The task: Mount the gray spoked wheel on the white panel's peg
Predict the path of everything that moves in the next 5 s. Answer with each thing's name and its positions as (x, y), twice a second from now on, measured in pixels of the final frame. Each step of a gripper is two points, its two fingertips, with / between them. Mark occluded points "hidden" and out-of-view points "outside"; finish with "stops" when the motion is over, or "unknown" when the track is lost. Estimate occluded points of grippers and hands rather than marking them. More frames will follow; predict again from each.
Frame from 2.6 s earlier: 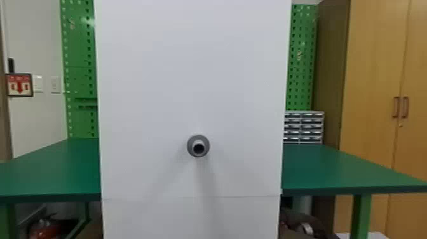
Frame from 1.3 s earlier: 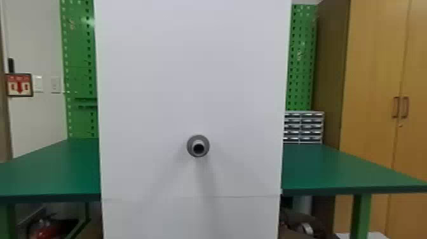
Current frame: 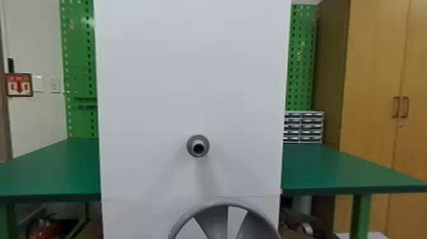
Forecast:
gray spoked wheel: (223, 238) (211, 232) (200, 221) (196, 194) (199, 176) (202, 162) (200, 154) (197, 150) stops
right black gripper: outside outside (251, 206)/(261, 205) (247, 178)/(257, 177) (251, 160)/(260, 159) (254, 148)/(263, 146) (252, 140)/(261, 139) (250, 138)/(259, 138) stops

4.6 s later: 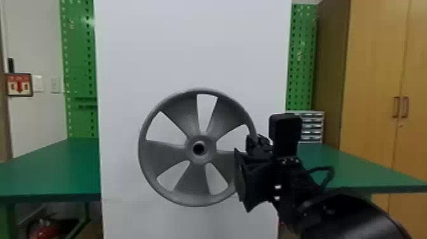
right black gripper: (249, 138)/(258, 138) (248, 140)/(257, 139) (246, 142)/(255, 141) (245, 144)/(254, 143) stops

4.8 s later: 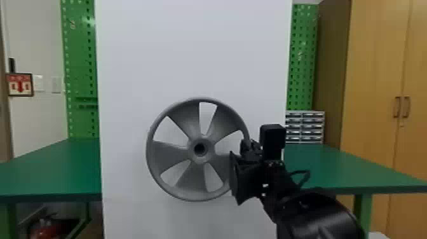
right black gripper: (243, 143)/(252, 142) (243, 144)/(252, 144) (241, 145)/(250, 145) (240, 146)/(248, 146) (239, 148)/(248, 148) (238, 148)/(247, 148) (239, 149)/(248, 149) (243, 150)/(252, 150) (245, 150)/(257, 151) (242, 151)/(264, 151) (238, 151)/(270, 152)

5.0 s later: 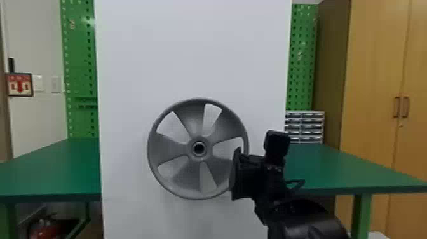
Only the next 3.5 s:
right black gripper: (238, 151)/(270, 152) (233, 150)/(269, 151) (228, 150)/(267, 150) (219, 158)/(262, 158) (209, 186)/(252, 186) (206, 209)/(248, 208) outside outside

